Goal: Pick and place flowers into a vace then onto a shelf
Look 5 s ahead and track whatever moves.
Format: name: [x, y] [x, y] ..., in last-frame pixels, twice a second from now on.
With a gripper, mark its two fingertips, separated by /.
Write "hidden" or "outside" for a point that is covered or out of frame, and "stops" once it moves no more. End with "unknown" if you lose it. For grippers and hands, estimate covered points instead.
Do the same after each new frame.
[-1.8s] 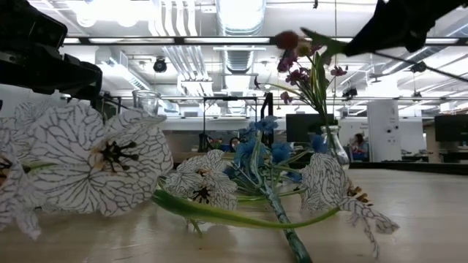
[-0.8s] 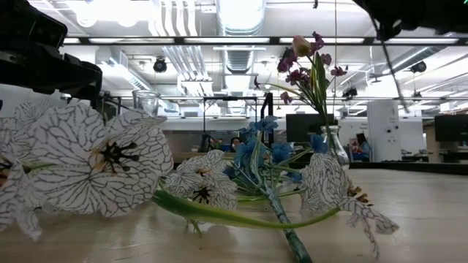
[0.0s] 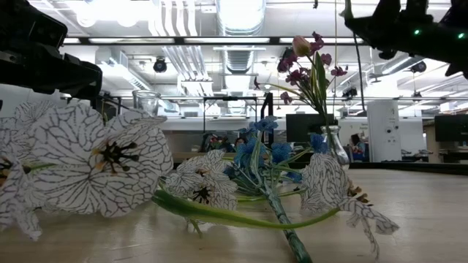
dark red tulip: [352, 29] [337, 37] [322, 58] [317, 69] [314, 77] [311, 86] [311, 91] stops
purple flower sprig: [309, 86] [309, 86] [317, 81] [317, 83] [314, 86] [312, 89] stops
robot's right gripper: [344, 25]/[345, 25] [332, 31]/[332, 32] [313, 51]/[313, 51] [308, 53]/[309, 53] [304, 72]/[304, 72] [306, 82]/[306, 82] [308, 80]/[313, 83] [320, 66]/[323, 71] [327, 50]/[324, 59] [339, 50]/[332, 62] [359, 56]/[347, 69]

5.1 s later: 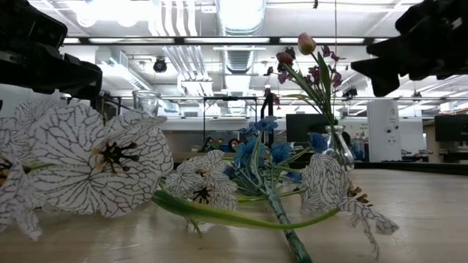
robot's left gripper: [96, 77]/[96, 77] [97, 73]/[97, 73] [100, 58]/[100, 58] [111, 41]/[100, 32] [106, 0]/outside outside [188, 8]/outside [210, 12]/outside [200, 6]/outside [230, 53]/[251, 20] [245, 83]/[276, 66]
robot's right gripper: [365, 51]/[352, 65] [375, 55]/[362, 66] [376, 59]/[366, 66] [375, 52]/[368, 58] [370, 56]/[365, 61] [365, 67]/[362, 70] [362, 71]/[360, 73] [362, 73]/[360, 74] [362, 72]/[360, 74] [361, 71]/[360, 72] [359, 76]/[360, 77]

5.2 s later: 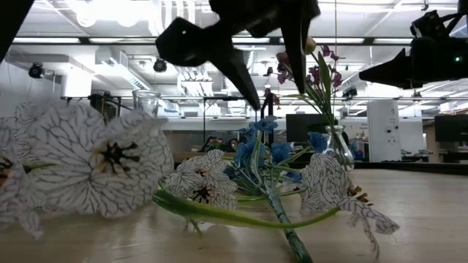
blue flower bunch: [272, 172] [269, 173] [266, 174] [266, 166] [282, 117] [249, 55] [218, 6] [194, 5] [169, 4] [156, 9] [152, 27]
white veined flower bunch: [157, 177] [157, 177] [157, 177] [153, 175] [132, 168] [142, 172] [150, 175] stops
robot's left gripper: [260, 96]/[293, 81] [235, 147]/[270, 137] [241, 178]/[276, 168] [252, 173]/[263, 170] [264, 111]/[265, 110] outside outside outside outside outside [153, 20]/[153, 20]

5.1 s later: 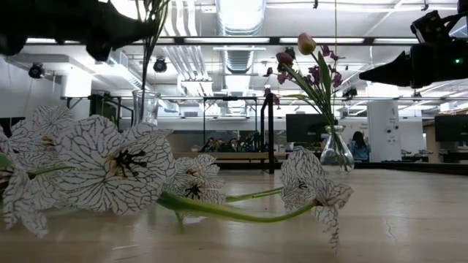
blue flower bunch: [151, 31] [148, 51] [148, 58] [149, 64] [147, 60] [143, 53] [149, 67] [143, 70] [147, 71] [151, 70] [143, 68]
robot's left gripper: [150, 26]/[150, 26] [144, 46]/[144, 46] [144, 48]/[144, 42] [145, 47]/[144, 31] [138, 20]/outside [139, 29]/[132, 8] [145, 63]/[140, 49] [140, 73]/[135, 61] [137, 56]/[133, 46] [139, 67]/[137, 59] [129, 53]/[128, 37]

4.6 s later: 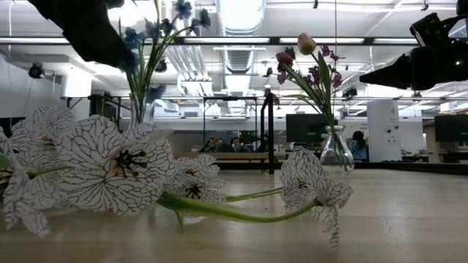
blue flower bunch: [151, 70] [140, 67] [143, 68] stops
white veined flower bunch: [150, 175] [150, 175] [150, 175] [150, 175] [150, 175] [150, 175] [150, 175] [150, 175] [156, 173] [174, 171] [204, 177]
robot's left gripper: [135, 64]/[134, 55] [129, 49]/[126, 31] [132, 9]/outside outside outside outside [210, 28]/[192, 15] [190, 111]/[160, 120] [182, 145]/[141, 164] [194, 156]/[151, 180] [192, 161]/[162, 177]

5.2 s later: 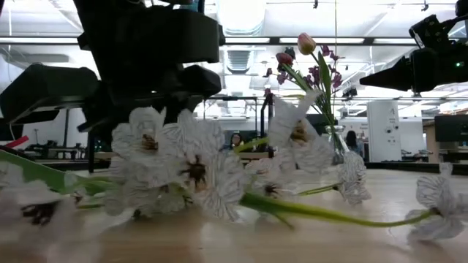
blue flower bunch: [146, 69] [146, 69] [146, 69] [146, 69] [146, 69] [146, 69] [144, 69] [141, 69] [139, 70] stops
white veined flower bunch: [216, 179] [256, 183] [296, 186] [294, 185] [287, 180] [287, 180] [292, 174] [274, 116] [251, 46] [229, 5] [208, 7]
robot's left gripper: [194, 161]/[176, 171] [211, 157]/[210, 157] [216, 153]/[213, 155] [205, 162]/[187, 174] [215, 151]/[200, 163] [203, 166]/[192, 178] [206, 171]/[202, 175] [241, 107]/[241, 107] [255, 4]/[255, 4] [209, 5]/[209, 5] [191, 15]/[191, 15]

